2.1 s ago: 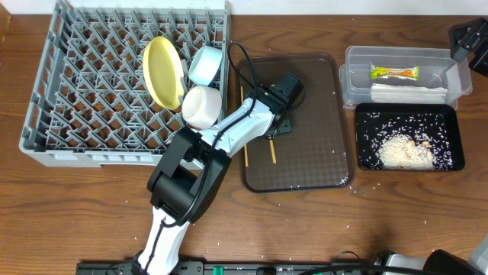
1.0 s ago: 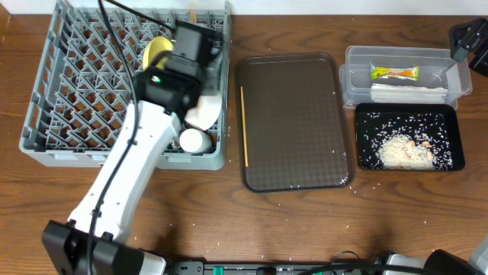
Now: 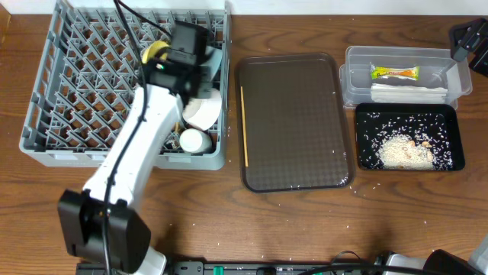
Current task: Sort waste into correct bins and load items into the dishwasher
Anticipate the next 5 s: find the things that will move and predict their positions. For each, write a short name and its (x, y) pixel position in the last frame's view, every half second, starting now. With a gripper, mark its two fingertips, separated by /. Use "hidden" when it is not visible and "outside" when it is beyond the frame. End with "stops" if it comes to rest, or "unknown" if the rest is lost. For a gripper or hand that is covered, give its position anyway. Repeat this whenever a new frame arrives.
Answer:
wooden chopstick: (244, 127) (244, 127) (244, 127) (245, 126) (246, 126) (261, 128) (210, 92) (186, 98) (178, 110) stops
robot's left gripper: (183, 80)/(203, 81) (253, 106)/(272, 108) (247, 116)/(266, 116) (243, 115)/(263, 115) (247, 117)/(265, 116) (266, 118)/(267, 118) (214, 64)/(216, 65) (165, 73)/(166, 73) (151, 80)/(173, 82) (126, 109)/(166, 105) (112, 119)/(159, 114)

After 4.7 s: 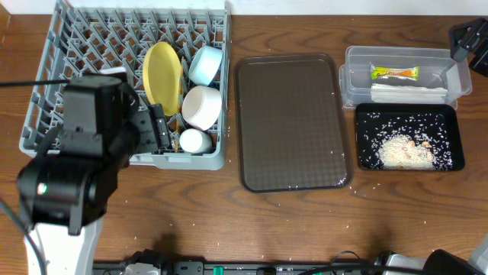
robot's left gripper: (117, 115)/(161, 111) (112, 111)/(159, 105) (95, 138)/(137, 126) (113, 159)/(149, 149) (117, 162)/(153, 152) stops
robot's right gripper: (453, 29)/outside (453, 29)/outside (453, 29)/outside (453, 29)/outside (453, 29)/outside (453, 29)/outside (454, 29)/outside (419, 58)/(474, 66) (376, 129)/(425, 127) (347, 158)/(389, 150) (342, 161)/(383, 150)

